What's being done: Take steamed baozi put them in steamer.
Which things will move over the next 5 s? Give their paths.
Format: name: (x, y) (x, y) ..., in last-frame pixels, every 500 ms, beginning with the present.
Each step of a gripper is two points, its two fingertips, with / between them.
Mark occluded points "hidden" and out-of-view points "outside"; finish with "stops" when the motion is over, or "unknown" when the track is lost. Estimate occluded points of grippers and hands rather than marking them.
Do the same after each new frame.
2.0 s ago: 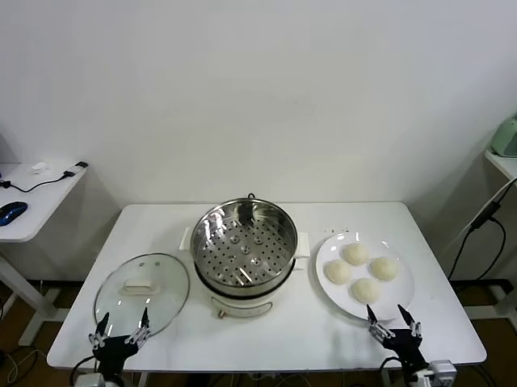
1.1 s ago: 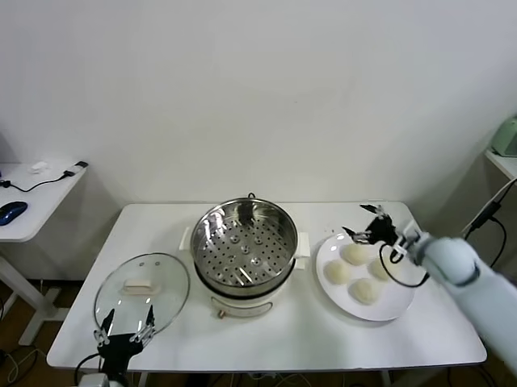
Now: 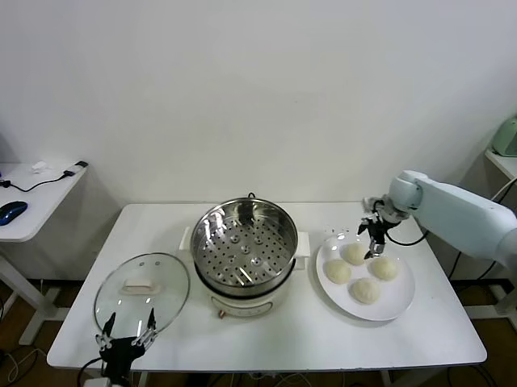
white baozi: (355, 254) (350, 239) (344, 225) (338, 210) (269, 206) (251, 223) (247, 226) stops
robot's left gripper: (114, 310)/(151, 305) (117, 310)/(154, 306) (117, 314)/(154, 309) (121, 310)/(158, 307) (122, 309)/(159, 306) (123, 311)/(160, 308) (124, 312)/(161, 308) (126, 312)/(163, 309) (126, 309)/(164, 306) (125, 310)/(162, 307) (125, 313)/(162, 310)
robot's right gripper: (359, 238)/(364, 263) (356, 242)/(360, 265) (356, 241)/(358, 256) (315, 187)/(323, 204) (250, 215)/(270, 225) (245, 220)/(264, 225) (237, 223)/(257, 228) (239, 207)/(268, 218) (318, 201)/(339, 225) (344, 246)/(354, 274) (344, 257)/(349, 284)

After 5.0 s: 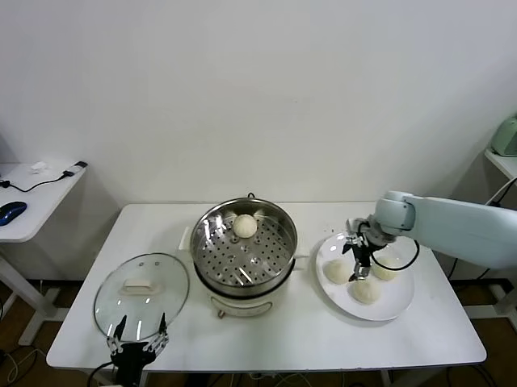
white baozi: (338, 272) (338, 272) (338, 265) (322, 206) (271, 223) (221, 239) (220, 242) (220, 245) stops
robot's left gripper: (125, 313)/(162, 310) (123, 313)/(161, 310) (124, 313)/(162, 310) (128, 307)/(166, 305) (131, 304)/(169, 302) (132, 305)/(169, 303) (133, 305)/(170, 304) (133, 305)/(170, 303) (132, 305)/(170, 303) (132, 309)/(169, 307) (131, 309)/(169, 307)
robot's right gripper: (344, 257)/(349, 284) (338, 261)/(341, 285) (339, 250)/(343, 271) (304, 193)/(308, 215) (242, 213)/(244, 237) (225, 232)/(226, 254) (220, 233)/(221, 262) (260, 204)/(267, 233) (360, 237)/(372, 267) (372, 271)/(381, 300) (366, 276)/(373, 305)

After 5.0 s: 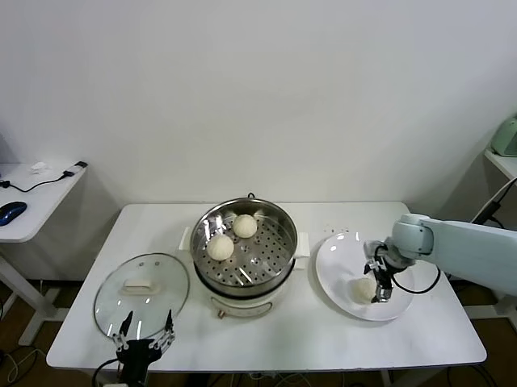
white baozi: (365, 290) (363, 278) (337, 225) (283, 236) (248, 267) (241, 272) stops
robot's right gripper: (366, 276)/(373, 305) (364, 276)/(368, 296) (328, 204)/(339, 224) (261, 234)/(284, 244) (235, 270)/(259, 273) (229, 263)/(261, 267) (283, 201)/(310, 219) (372, 222)/(388, 248) (388, 250)/(398, 277) (383, 257)/(390, 280) (380, 251)/(385, 267)

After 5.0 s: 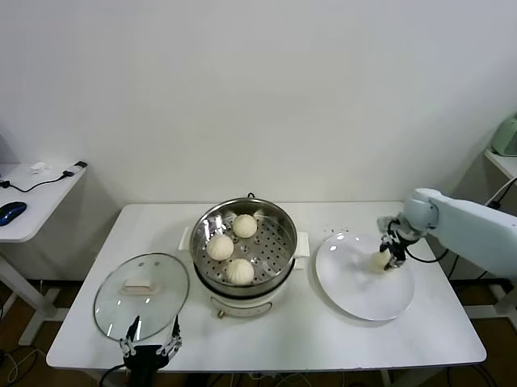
white baozi: (382, 260) (332, 211) (281, 216) (271, 233) (271, 247) stops
robot's left gripper: (138, 314)/(176, 312) (143, 311)/(180, 311) (140, 308)/(178, 308) (141, 309)/(179, 309) (141, 310)/(179, 309) (137, 308)/(175, 307) (126, 293)/(165, 291) (116, 282)/(155, 280) (102, 277)/(143, 278) (104, 275)/(133, 287) (122, 280)/(138, 297)
robot's right gripper: (380, 251)/(385, 267) (331, 196)/(335, 214) (274, 209)/(278, 228) (273, 232)/(277, 250) (270, 232)/(274, 257) (257, 191)/(256, 219) (298, 133)/(280, 156) (354, 175)/(327, 188) (377, 257)/(348, 264) (383, 281)/(353, 284) (384, 287)/(353, 289)

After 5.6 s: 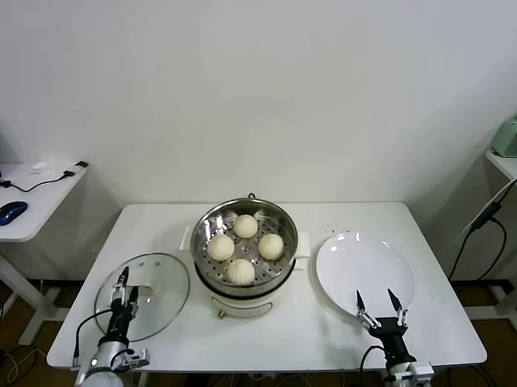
glass lid with white handle: (141, 297) (139, 298) (133, 293) (122, 265) (160, 241) (218, 234) (240, 238) (244, 242) stops
robot's left gripper: (128, 266)/(138, 282) (133, 273)/(136, 279) (127, 272)/(128, 273) (104, 236)/(106, 238) (147, 213)/(149, 215) (211, 205)/(212, 207) (238, 210)/(239, 212) (239, 215)/(239, 216) (238, 216)/(238, 218) (234, 212)/(238, 227) (206, 200)/(230, 222)
robot's right gripper: (385, 291)/(354, 292) (382, 289)/(351, 291) (381, 285)/(349, 287) (381, 279)/(349, 282) (374, 279)/(342, 284) (380, 284)/(348, 288) (390, 286)/(357, 287) (399, 283)/(365, 283) (398, 285)/(364, 285) stops

